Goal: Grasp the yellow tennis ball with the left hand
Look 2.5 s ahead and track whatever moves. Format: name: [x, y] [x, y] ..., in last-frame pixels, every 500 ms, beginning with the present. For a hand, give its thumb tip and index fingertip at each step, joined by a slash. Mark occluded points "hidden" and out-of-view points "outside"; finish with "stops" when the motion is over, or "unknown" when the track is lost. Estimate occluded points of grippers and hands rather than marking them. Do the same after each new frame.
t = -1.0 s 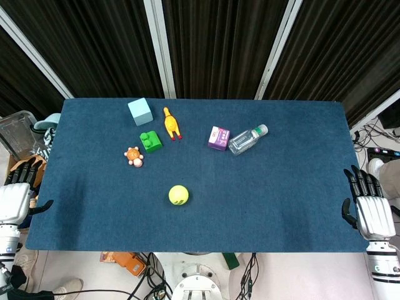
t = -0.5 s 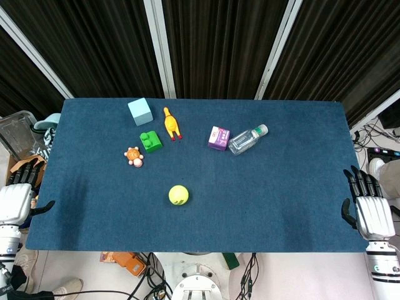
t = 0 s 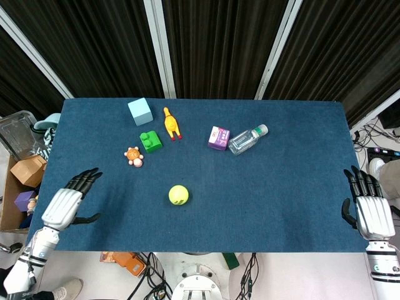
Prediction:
yellow tennis ball: [179, 195] [179, 195] [179, 195] [179, 195] [176, 197] [161, 177]
left robot hand: [99, 215]/[102, 173] [144, 214]/[157, 175] [171, 218]/[187, 182] [179, 215]/[198, 182] [176, 209]/[187, 189] [162, 189]/[171, 169]

